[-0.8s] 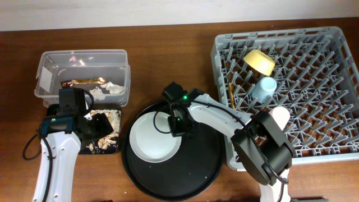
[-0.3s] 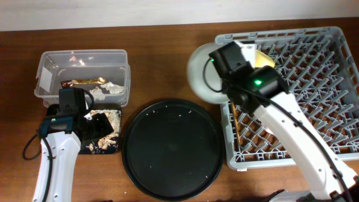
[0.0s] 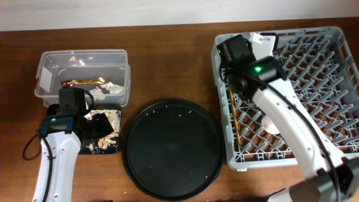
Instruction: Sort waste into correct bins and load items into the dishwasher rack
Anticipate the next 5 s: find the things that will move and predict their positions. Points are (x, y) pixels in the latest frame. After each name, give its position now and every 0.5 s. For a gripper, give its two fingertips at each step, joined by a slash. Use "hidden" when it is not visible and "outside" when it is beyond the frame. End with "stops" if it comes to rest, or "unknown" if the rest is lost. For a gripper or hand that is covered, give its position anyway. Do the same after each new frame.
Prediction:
robot's left gripper: (90, 139)/(109, 128) (90, 139)/(109, 128) (101, 127)/(124, 119) (108, 141)/(135, 138) (98, 140)/(129, 141) (98, 140)/(129, 142) (98, 140)/(129, 142) (98, 140)/(129, 142) (98, 140)/(129, 142) (101, 135)/(132, 139) (100, 127)/(131, 130)
robot's right gripper: (274, 68)/(274, 68) (237, 84)/(247, 84) (241, 94)/(263, 94) (245, 114)/(273, 110) (249, 141)/(279, 135) (252, 135)/(284, 127) (245, 122)/(275, 115) (243, 126)/(271, 119) stops

